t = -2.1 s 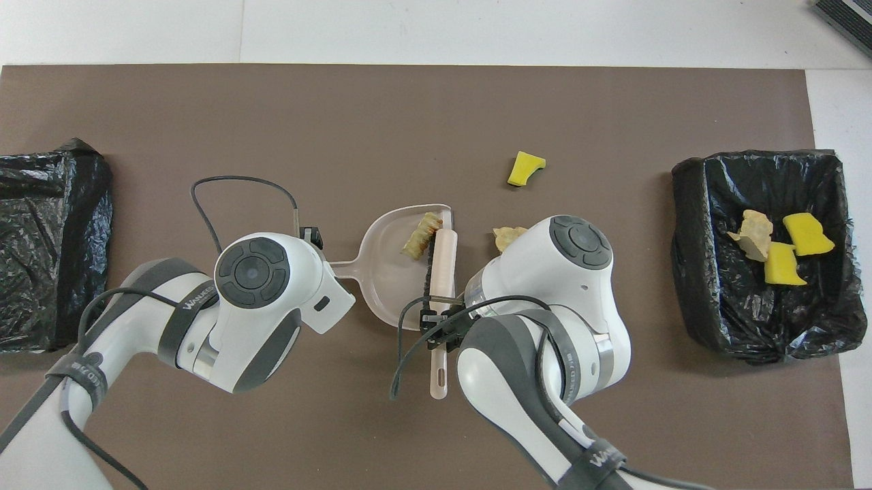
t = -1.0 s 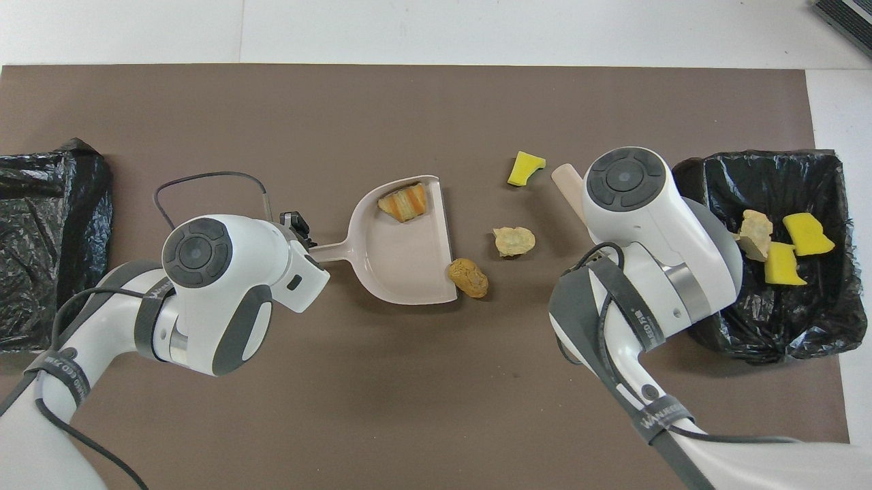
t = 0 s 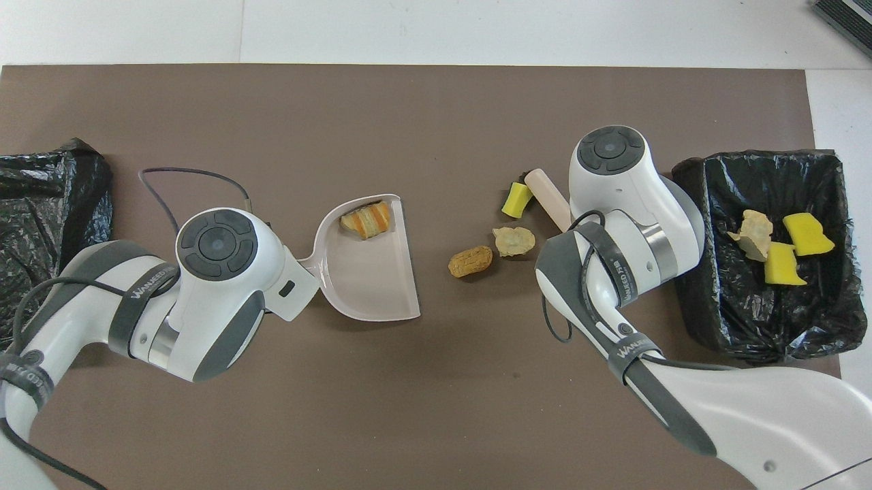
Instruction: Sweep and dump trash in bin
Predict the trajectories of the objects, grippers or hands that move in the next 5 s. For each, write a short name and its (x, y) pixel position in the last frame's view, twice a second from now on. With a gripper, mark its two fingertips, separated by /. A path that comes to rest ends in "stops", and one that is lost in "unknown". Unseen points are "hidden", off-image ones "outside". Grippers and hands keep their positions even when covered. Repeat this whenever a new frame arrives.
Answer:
beige dustpan: (347, 260) (354, 261) (371, 259) (373, 252) (381, 242) (389, 231) (365, 217) (277, 194) (165, 200) (37, 246) (6, 248)
beige hand brush: (579, 238) (549, 283) (506, 301) (471, 311) (474, 321) (500, 354) (498, 392) (457, 400) (435, 404) stops
striped croissant piece: (365, 219) (370, 220) (387, 219) (394, 213) (403, 203) (400, 193) (378, 178) (303, 152) (196, 155) (58, 195) (1, 201)
yellow sponge piece: (518, 200) (498, 220) (461, 229) (433, 226) (445, 220) (438, 214) (414, 202) (338, 179) (228, 186) (79, 235) (6, 249)
pale food scrap: (514, 241) (505, 243) (467, 253) (426, 253) (423, 245) (419, 237) (393, 224) (316, 198) (202, 204) (59, 246) hidden
brown nugget: (470, 261) (465, 263) (441, 274) (417, 283) (413, 280) (413, 270) (385, 258) (302, 239) (185, 250) (42, 295) hidden
robot's left gripper: (273, 279)/(271, 261) (282, 285)/(279, 267) (300, 285)/(297, 268) (309, 278)/(306, 261) (321, 267)/(318, 250) (323, 263)/(318, 246) (295, 246)/(291, 229) (209, 217)/(207, 198) (93, 221)/(93, 201) outside outside
robot's right gripper: (603, 251)/(592, 259) (578, 305)/(565, 310) (524, 326)/(510, 329) (462, 341)/(448, 342) (478, 353)/(463, 354) (518, 389)/(502, 391) (522, 432)/(506, 433) (469, 431)/(454, 432) (444, 439)/(429, 440) (451, 430)/(437, 431) (465, 423)/(425, 424)

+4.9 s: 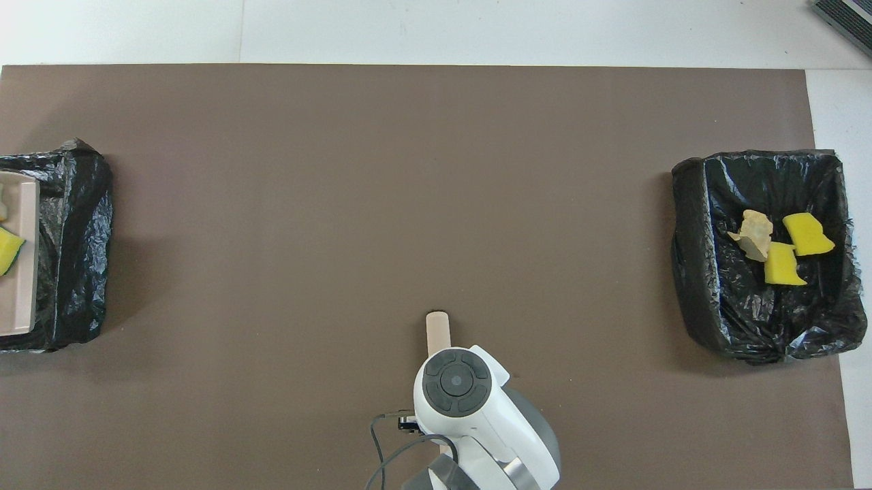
beige dustpan: (7, 253) (3, 227) hidden hidden (8, 210) (50, 208) (145, 195) (239, 170) (316, 157) (388, 173) (425, 183)
yellow sponge piece: (7, 249) (2, 250) (13, 239) (18, 233) (18, 233) (18, 233) hidden hidden (18, 233) stops
robot's left gripper: outside outside outside outside outside outside (55, 223)/(51, 203) (174, 219)/(163, 203) (277, 223)/(260, 214) (378, 245)/(360, 241) (433, 249)/(415, 249)
robot's right gripper: (462, 426)/(430, 427) (488, 373)/(434, 372) (565, 281)/(507, 276) (678, 250)/(608, 243) (787, 249)/(707, 231) outside/(807, 237) outside/(806, 260) outside/(799, 264) outside/(797, 264) outside/(789, 264) outside/(789, 264)

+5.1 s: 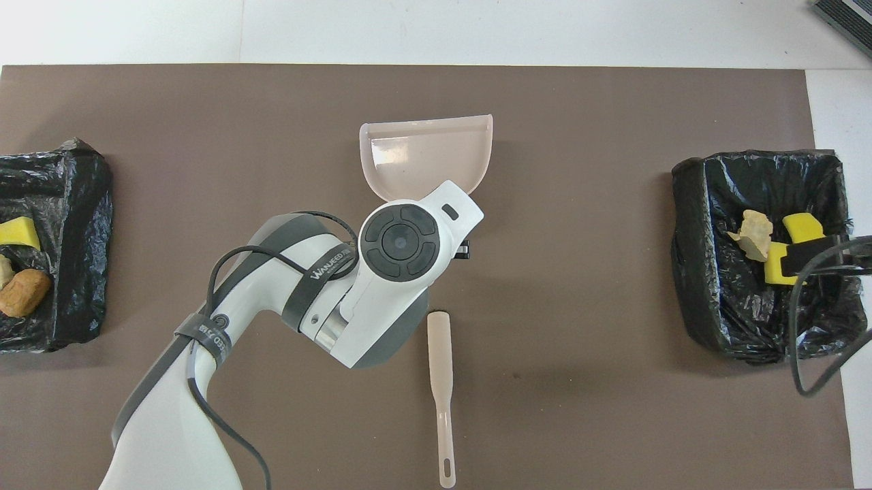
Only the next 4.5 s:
beige dustpan: (429, 184) (438, 205) (441, 214) stops
robot's left gripper: (436, 249)/(417, 249) (449, 265)/(432, 264) (457, 250)/(405, 253) (371, 204)/(317, 210) (278, 179)/(221, 180) (195, 182)/(134, 177) (159, 192)/(93, 185) (118, 222)/(44, 213) (103, 242)/(29, 231) (98, 239)/(22, 229)

